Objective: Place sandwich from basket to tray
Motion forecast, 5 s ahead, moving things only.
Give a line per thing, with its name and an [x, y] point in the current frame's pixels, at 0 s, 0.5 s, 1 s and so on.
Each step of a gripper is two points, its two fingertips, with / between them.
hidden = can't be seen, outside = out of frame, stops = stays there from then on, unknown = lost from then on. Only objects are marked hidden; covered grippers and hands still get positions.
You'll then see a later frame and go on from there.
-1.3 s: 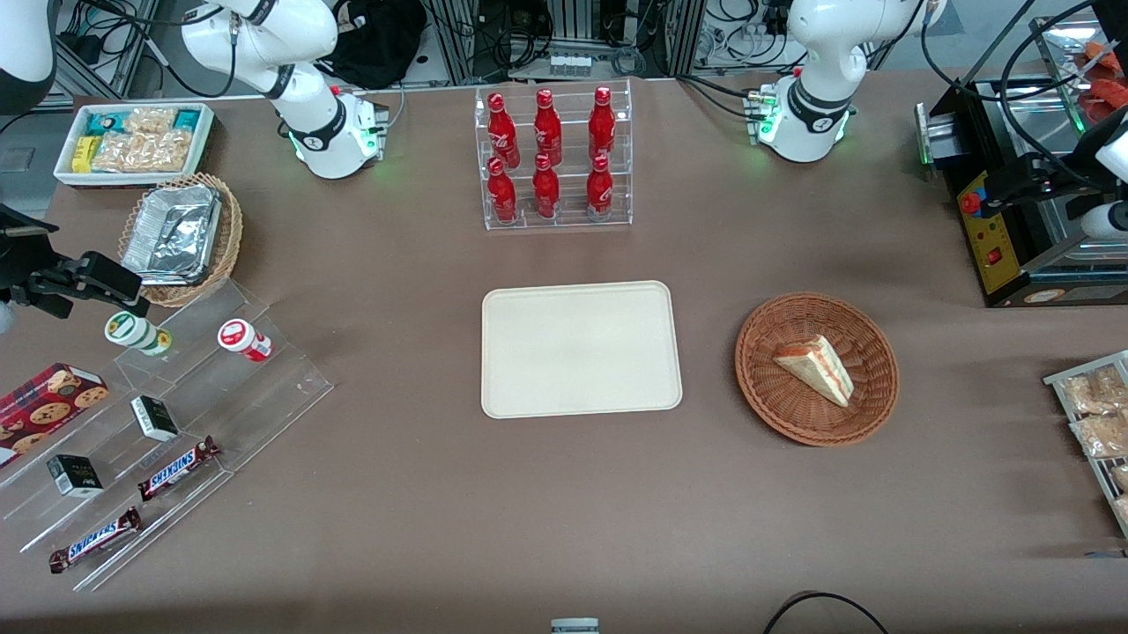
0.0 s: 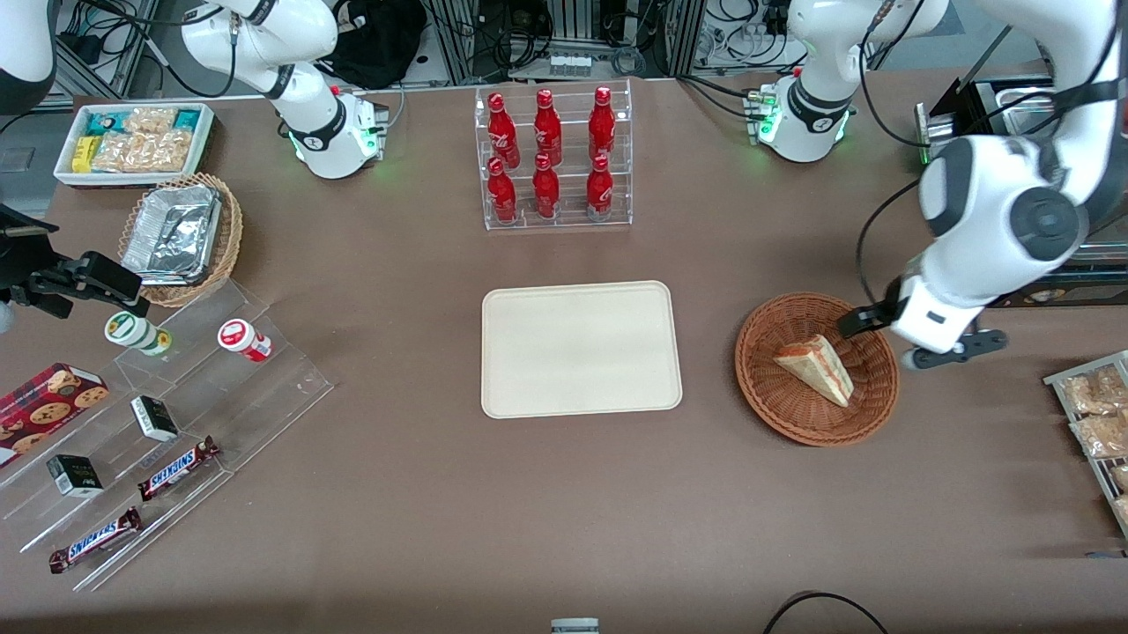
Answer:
wrapped triangular sandwich: [816, 368] [816, 368] [816, 368] [817, 371] [815, 374] [765, 358] [695, 338] [597, 338] [577, 336] stops
gripper: [847, 334]/[899, 320] [820, 347]/[859, 320] [811, 359]/[844, 329] [798, 369]/[830, 338] [803, 369]/[818, 353] [803, 343]/[811, 337] [681, 298]/[689, 296] [579, 306]/[587, 305] [573, 313]/[580, 313] [563, 312]/[587, 311] [620, 284]/[675, 270]

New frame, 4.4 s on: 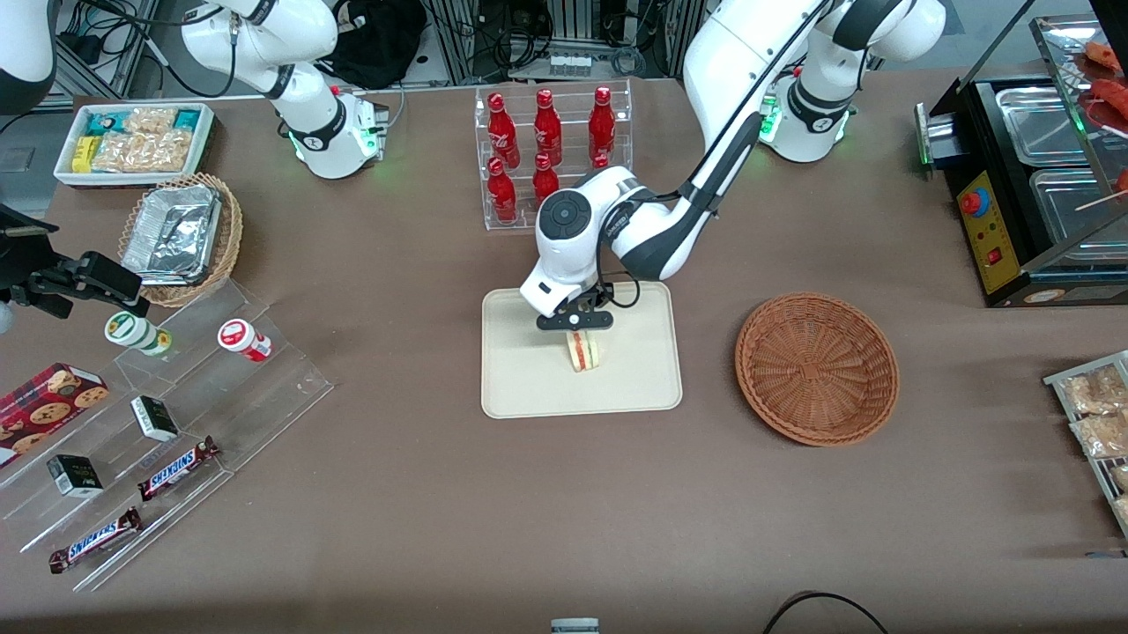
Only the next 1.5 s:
gripper: [569, 313]/[584, 312] [580, 293]/[630, 284] [787, 238]/[854, 223] [902, 208]/[975, 207]

